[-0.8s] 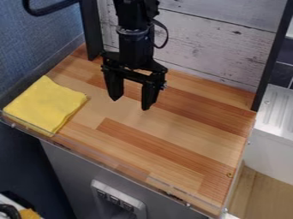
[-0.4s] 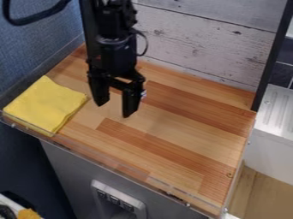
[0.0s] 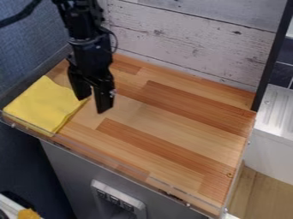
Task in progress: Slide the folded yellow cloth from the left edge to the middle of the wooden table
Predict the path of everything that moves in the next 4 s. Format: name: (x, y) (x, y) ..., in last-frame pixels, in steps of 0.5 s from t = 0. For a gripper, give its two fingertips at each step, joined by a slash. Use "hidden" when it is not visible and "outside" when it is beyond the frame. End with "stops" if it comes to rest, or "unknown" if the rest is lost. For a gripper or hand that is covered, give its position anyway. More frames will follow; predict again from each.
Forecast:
folded yellow cloth: (46, 106) (46, 106) (46, 106) (46, 106) (54, 106) (64, 106) (81, 106) (108, 106) (134, 107)
black robot gripper: (81, 99)/(101, 112) (70, 96)/(85, 106) (60, 92)/(69, 100) (49, 89)/(54, 93) (56, 92)/(59, 95) (67, 96)/(71, 99) (84, 100)/(87, 101) (109, 101)/(112, 102) (133, 102)/(137, 102)

